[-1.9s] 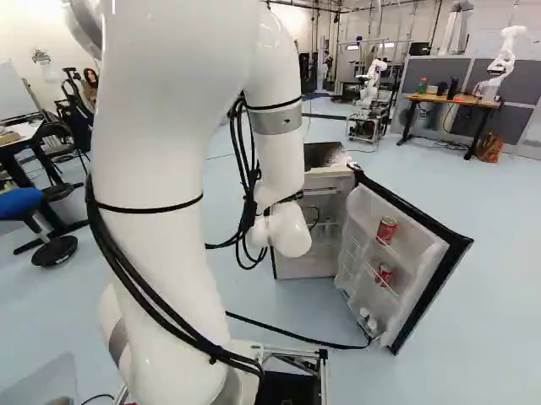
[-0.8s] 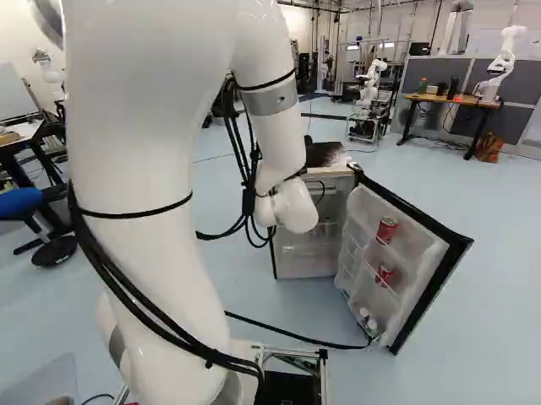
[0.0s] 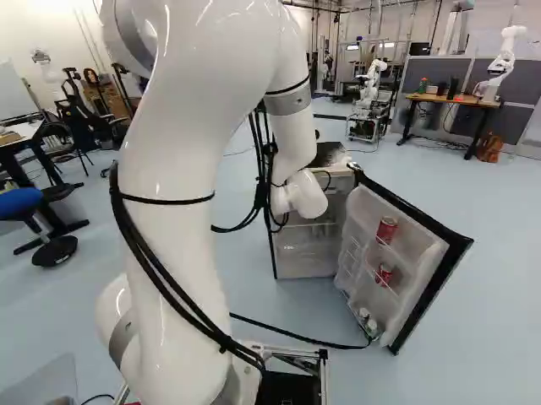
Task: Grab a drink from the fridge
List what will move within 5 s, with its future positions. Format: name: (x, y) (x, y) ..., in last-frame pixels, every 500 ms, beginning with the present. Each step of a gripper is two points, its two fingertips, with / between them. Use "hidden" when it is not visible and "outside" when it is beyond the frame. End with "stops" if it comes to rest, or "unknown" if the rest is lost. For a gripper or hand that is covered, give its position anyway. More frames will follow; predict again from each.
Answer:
black gripper with orange fingertips: (283, 163)/(300, 163) (287, 159)/(303, 159) (289, 157)/(304, 157) (289, 158)/(304, 158) (285, 158)/(309, 158) (279, 155)/(318, 155) (285, 148)/(328, 149) (299, 141)/(343, 143) (336, 129)/(379, 131) (381, 122)/(423, 125) (408, 128)/(450, 138)

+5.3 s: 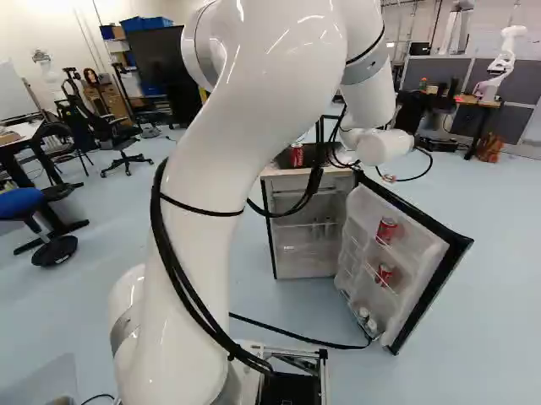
black gripper with orange fingertips: (423, 131)/(466, 146) (420, 137)/(463, 157) (414, 145)/(457, 167) (404, 156)/(448, 177) (394, 166)/(440, 186) (400, 181)/(440, 202) (406, 192)/(445, 216) (422, 200)/(462, 225) (430, 212)/(472, 240) (432, 219)/(473, 251) (436, 230)/(483, 268)

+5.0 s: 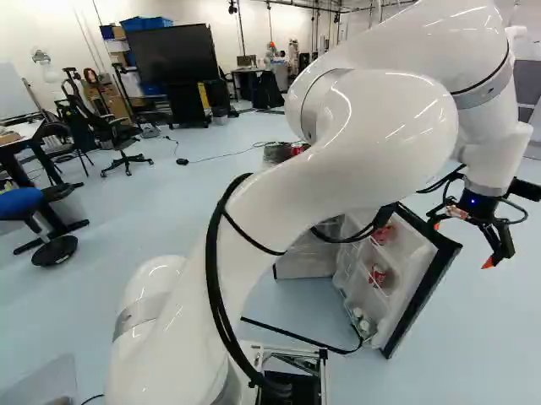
black mini fridge door: (392, 262) (379, 262) (366, 263) (353, 264) (348, 264) (341, 264) (334, 262) (328, 257) (323, 253) (320, 248) (317, 244)
black gripper with orange fingertips: (436, 230)/(483, 268) (430, 241)/(484, 271) (424, 253)/(486, 273) (418, 265)/(488, 275) (401, 257)/(466, 264) (384, 251)/(444, 255) (367, 246)/(423, 248) (350, 241)/(402, 240) (333, 233)/(380, 232) (317, 227)/(361, 224) (301, 221)/(343, 215)

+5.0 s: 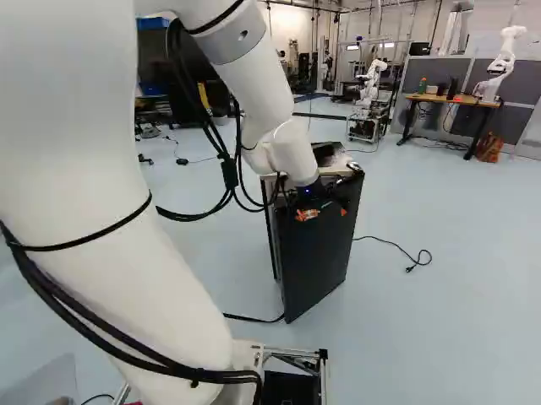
black mini fridge door: (317, 244) (314, 240) (313, 235) (311, 232) (311, 230) (311, 230) stops
black gripper with orange fingertips: (301, 221)/(343, 215) (287, 216)/(327, 209) (281, 210)/(319, 201) (278, 208)/(315, 198) (277, 209)/(314, 200) (277, 210)/(312, 201) (276, 208)/(310, 198) (275, 201)/(309, 192) (275, 198)/(308, 189) stops

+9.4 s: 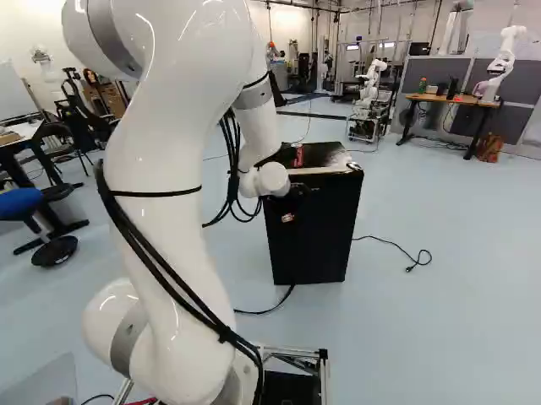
black gripper with orange fingertips: (269, 197)/(303, 191) (265, 195)/(301, 192) (262, 194)/(300, 193) (261, 188)/(300, 186) (260, 180)/(300, 178) (263, 173)/(303, 171) (269, 167)/(307, 165) (275, 161)/(312, 159) (279, 160)/(310, 158) (283, 158)/(308, 157) (287, 157)/(306, 156)

